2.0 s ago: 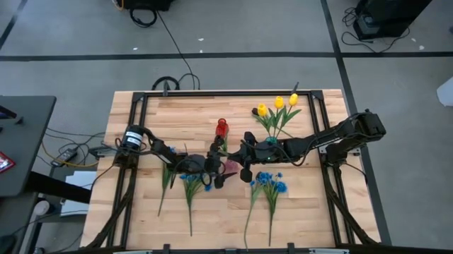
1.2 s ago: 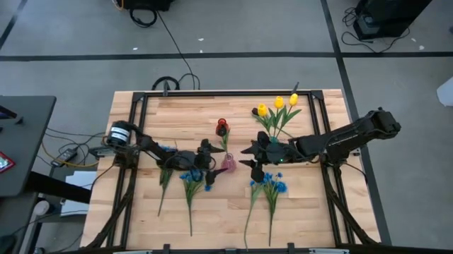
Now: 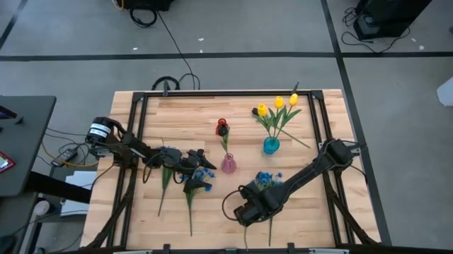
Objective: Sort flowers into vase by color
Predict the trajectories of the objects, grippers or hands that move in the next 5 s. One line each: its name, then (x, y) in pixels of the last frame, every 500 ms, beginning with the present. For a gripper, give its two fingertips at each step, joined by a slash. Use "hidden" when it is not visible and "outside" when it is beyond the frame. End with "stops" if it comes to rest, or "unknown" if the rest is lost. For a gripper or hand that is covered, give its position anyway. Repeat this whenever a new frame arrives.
black tulip: (252, 207) (252, 207) (249, 206) (249, 206) (249, 206) (250, 205) (251, 202) (249, 189) (248, 170) (242, 159) (224, 158)
blue flower bunch: (270, 198) (270, 198) (270, 198) (270, 198) (270, 198) (270, 198) (270, 197) (265, 190) (260, 185) stops
robot's left gripper: (217, 169)/(212, 186) (216, 170)/(212, 186) (215, 171)/(210, 187) (214, 171)/(210, 187) (214, 171)/(210, 187) (214, 171)/(210, 187) (214, 172)/(209, 188) (209, 164)/(204, 179) (209, 154)/(207, 171) (218, 154)/(217, 170) (219, 152)/(219, 168)
robot's right gripper: (251, 209)/(255, 207) (252, 210)/(259, 207) (246, 207)/(253, 205) (247, 203)/(253, 202) (249, 205)/(253, 204) (249, 205)/(252, 205) (251, 204)/(251, 204) (252, 194)/(252, 194) (248, 171)/(248, 171) (251, 154)/(251, 154) (224, 159)/(224, 159)

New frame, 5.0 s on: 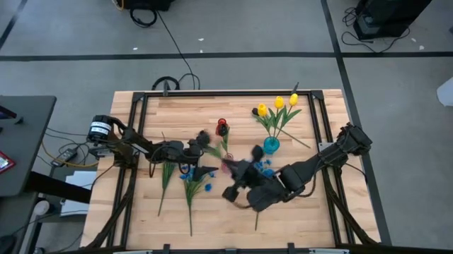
black tulip: (224, 158) (207, 151) (225, 144) (241, 138) (239, 135) (235, 141) (241, 122) stops
robot's right gripper: (224, 159)/(224, 159) (208, 151)/(208, 150) (227, 146)/(228, 146) (239, 145)/(239, 145) (234, 143)/(235, 143) (235, 139)/(235, 138) (236, 146)/(236, 146) (279, 163)/(280, 162) (294, 156)/(295, 155) (296, 148)/(301, 146) (294, 147)/(298, 145)

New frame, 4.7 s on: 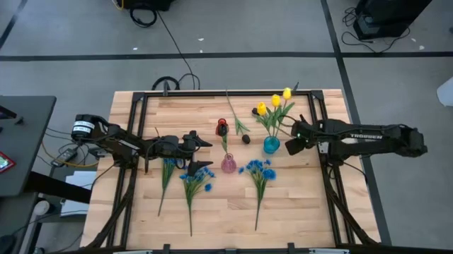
blue glass vase: (271, 145) (273, 145) (275, 145) (273, 145) (270, 143) (265, 140) (260, 138) (258, 137) stops
yellow tulip: (265, 122) (268, 129) (269, 134) (268, 135) (265, 135) (259, 132) (252, 127) (250, 126) stops
yellow tulip: (274, 118) (272, 121) (270, 124) (268, 124) (265, 123) (259, 120) (253, 116) (251, 116) stops
yellow tulip: (282, 114) (277, 115) (274, 115) (274, 115) (270, 113) (264, 111) (259, 108) (257, 107) stops
robot's right gripper: (294, 146)/(299, 144) (295, 149)/(298, 147) (288, 150)/(292, 147) (282, 154)/(288, 146) (273, 151)/(280, 144) (267, 148)/(272, 142) (261, 145)/(266, 138) (259, 146)/(265, 139) (274, 133)/(281, 127) (275, 130)/(281, 124) (278, 129)/(279, 128)

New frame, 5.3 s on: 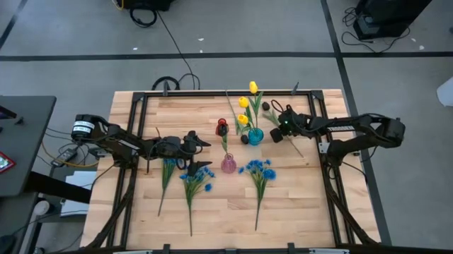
black tulip: (224, 141) (224, 141) (224, 141) (224, 141) (224, 141) (224, 141) (225, 141) (225, 141) (228, 140) (234, 141) (235, 141)
black tulip: (281, 128) (280, 112) (267, 111) (252, 131) (234, 147) (225, 147) (221, 148) (220, 149) (224, 148) stops
robot's left gripper: (211, 145)/(212, 162) (211, 145)/(213, 162) (211, 146)/(213, 162) (212, 145)/(213, 161) (216, 151)/(215, 169) (227, 154)/(227, 171) (235, 156)/(236, 173) (232, 154)/(233, 171) (233, 151)/(234, 168) (235, 152)/(236, 169) (242, 155)/(242, 172)
robot's right gripper: (279, 127)/(279, 127) (281, 110)/(281, 110) (266, 113)/(266, 113) (251, 130)/(251, 130) (226, 145)/(226, 145) (223, 146)/(223, 146) (220, 146)/(220, 146) (218, 147)/(218, 147) (227, 150)/(227, 150) (230, 152)/(230, 151) (230, 153)/(230, 152)

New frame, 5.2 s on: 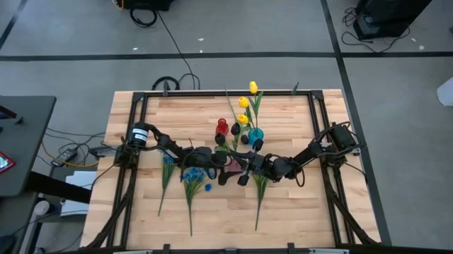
robot's left gripper: (242, 155)/(242, 172) (242, 158)/(242, 169) (242, 159)/(242, 169) (241, 158)/(242, 170) (241, 158)/(242, 170) (239, 155)/(240, 173) (224, 147)/(225, 164) (209, 144)/(211, 160) (213, 150)/(213, 164) (214, 144)/(214, 159) (208, 131)/(210, 145)
robot's right gripper: (230, 153)/(230, 152) (230, 153)/(230, 152) (234, 155)/(234, 154) (236, 159)/(237, 158) (242, 163)/(249, 155) (245, 162)/(254, 153) (252, 162)/(261, 155) (259, 164)/(267, 157) (255, 174)/(261, 166) (233, 190)/(236, 180) (256, 175)/(260, 168)

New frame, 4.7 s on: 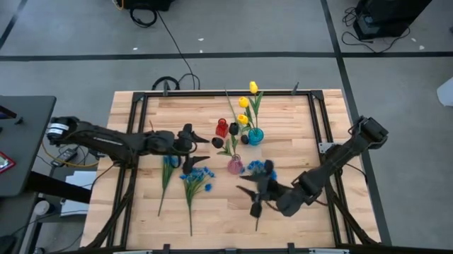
red glass vase: (222, 128) (222, 128) (222, 128) (222, 127) (222, 123) (222, 123) (220, 124) (216, 125) (211, 129) (207, 139) (206, 151)
robot's left gripper: (209, 142)/(210, 157) (208, 118)/(210, 131) (214, 117)/(215, 128) (219, 113)/(222, 124) (223, 111)/(227, 123) (224, 111)/(227, 120) (221, 113)/(223, 120) (216, 114)/(218, 120) (212, 118)/(214, 125) (207, 131)/(208, 137) (207, 144)/(207, 151)
robot's right gripper: (236, 186)/(239, 177) (262, 172)/(265, 165) (270, 161)/(274, 155) (270, 156)/(273, 150) (266, 152)/(269, 146) stops

